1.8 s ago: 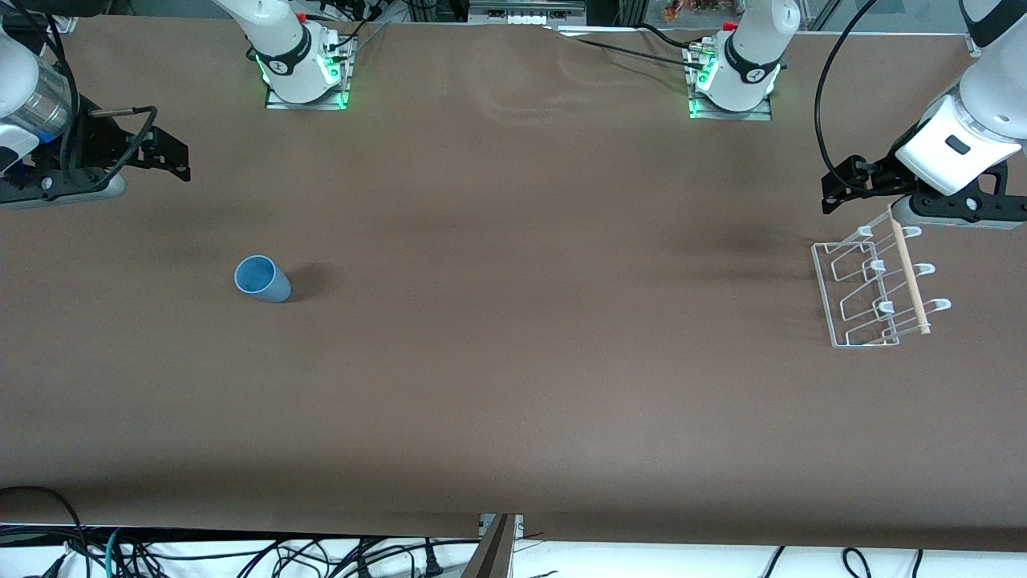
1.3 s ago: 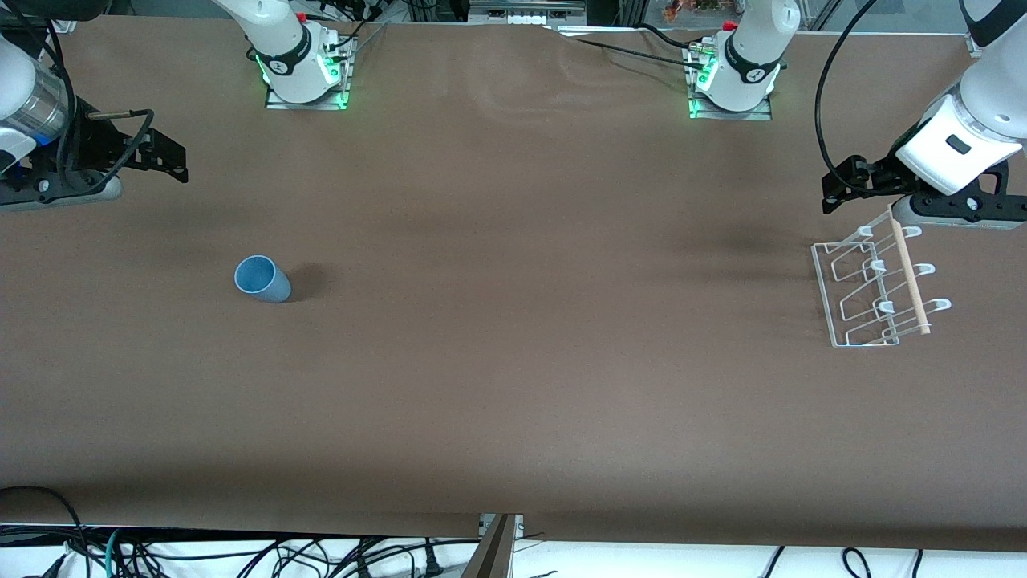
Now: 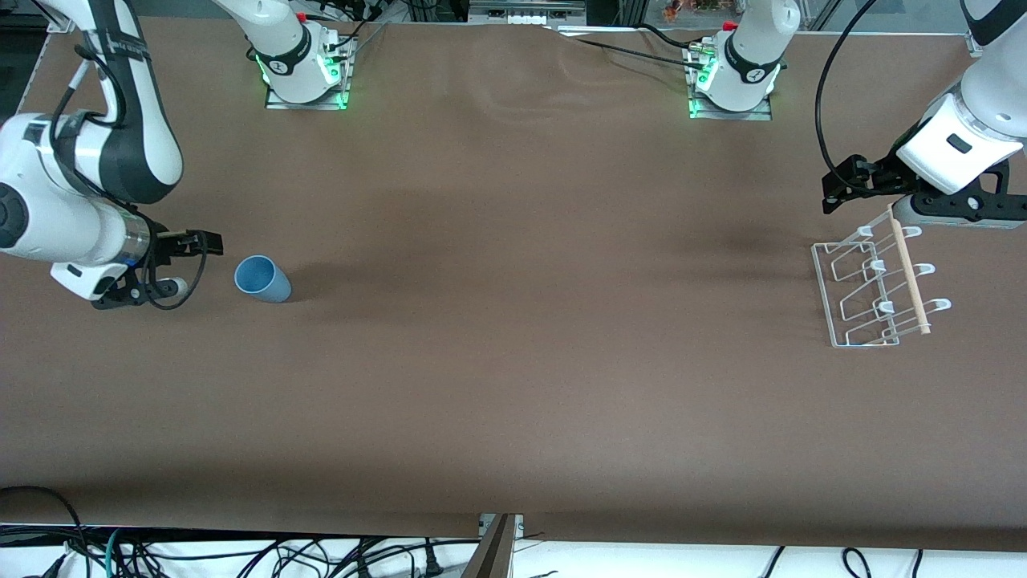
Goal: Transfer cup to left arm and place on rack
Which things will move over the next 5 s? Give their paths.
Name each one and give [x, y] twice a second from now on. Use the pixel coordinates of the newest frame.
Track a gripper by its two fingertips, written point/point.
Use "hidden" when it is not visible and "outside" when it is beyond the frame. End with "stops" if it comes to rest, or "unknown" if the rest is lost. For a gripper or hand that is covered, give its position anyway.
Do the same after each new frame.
blue cup: [263, 279] [263, 279] [263, 279] [261, 279] [273, 273] [332, 260] [440, 246] [545, 237] [632, 226] [655, 215] [658, 212]
robot's left gripper: [827, 207]/[891, 210] [827, 207]/[891, 210] [829, 207]/[893, 210] [830, 207]/[893, 210] [830, 207]/[893, 210] [826, 206]/[888, 210] [803, 206]/[861, 221] [763, 203]/[803, 237] [731, 198]/[748, 251] [709, 199]/[711, 256] [679, 193]/[675, 248]
robot's right gripper: [168, 259]/[217, 250] [194, 282]/[238, 274] [202, 284]/[244, 277] [226, 283]/[240, 280] [237, 278]/[241, 277] [300, 257]/[303, 258] [429, 234]/[432, 235] [524, 226]/[526, 228] [615, 213]/[618, 215] [635, 202]/[637, 204] [637, 200]/[640, 202]

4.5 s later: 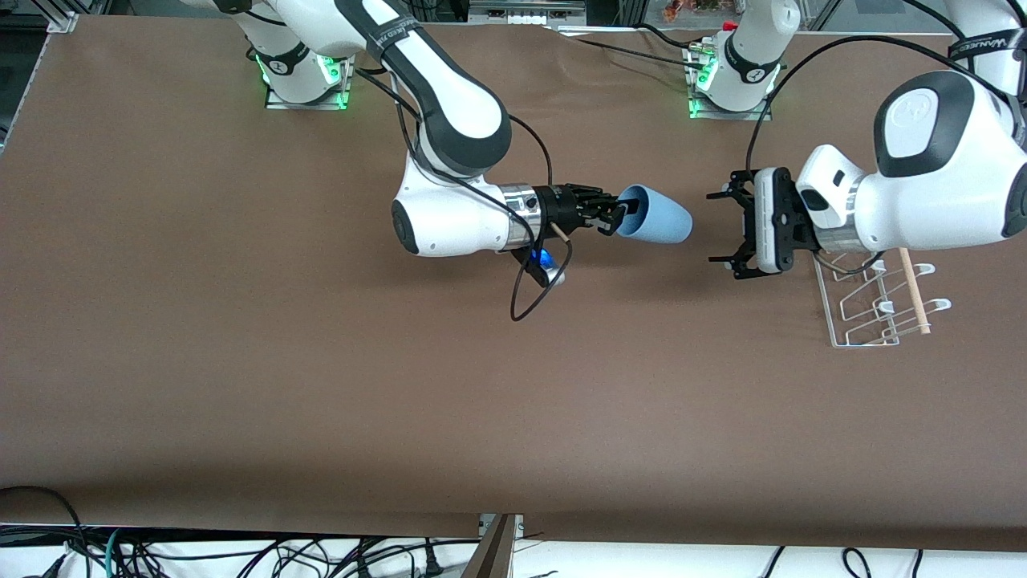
blue cup: [655, 215] [657, 212] [659, 212] [660, 212] [660, 212] [673, 213] [713, 210] [806, 200] [870, 196] [893, 209] [904, 228]
robot's left gripper: [711, 200]/[714, 256] [680, 194]/[677, 249] [669, 198]/[665, 239] [670, 198]/[666, 239] [671, 199]/[667, 240] [686, 200]/[681, 241] [733, 190]/[734, 230] [810, 174]/[822, 212] [875, 178]/[894, 214] [889, 183]/[909, 216] [910, 211]/[926, 246]
robot's right gripper: [634, 203]/[636, 205] [637, 200]/[640, 202] [639, 199]/[642, 201] [635, 199]/[645, 206] [563, 205]/[593, 233] [351, 199]/[371, 231] [150, 194]/[164, 221] [147, 207]/[180, 228] [182, 207]/[232, 222] [180, 218]/[233, 226] [151, 195]/[208, 198]

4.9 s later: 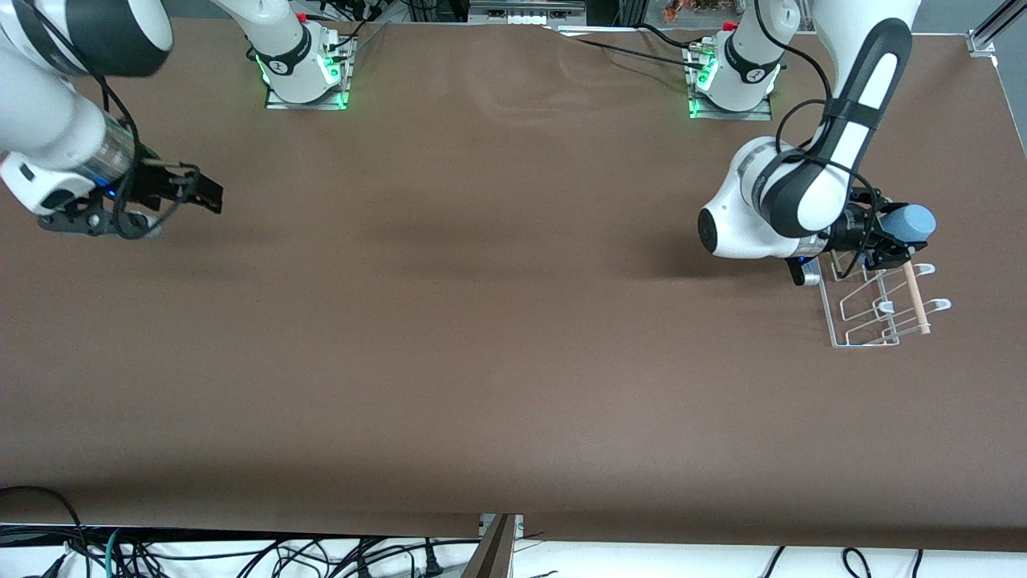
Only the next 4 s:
blue cup: [903, 225] [907, 240] [902, 247] [888, 247] [884, 252] [872, 262] [859, 272] stops
robot's left gripper: [909, 206]/[926, 240] [918, 225]/[933, 259] [911, 229]/[925, 262] [898, 230]/[911, 261] [895, 233]/[907, 264] [892, 228]/[910, 268] [862, 209]/[901, 241] [818, 214]/[872, 235] [791, 233]/[852, 242]
robot's right gripper: [160, 205]/[216, 208] [141, 176]/[202, 176] [132, 170]/[193, 167] [131, 170]/[191, 166] [137, 172]/[197, 167] [125, 176]/[188, 170] [127, 183]/[189, 177] [127, 188]/[189, 182] [128, 191]/[189, 185]

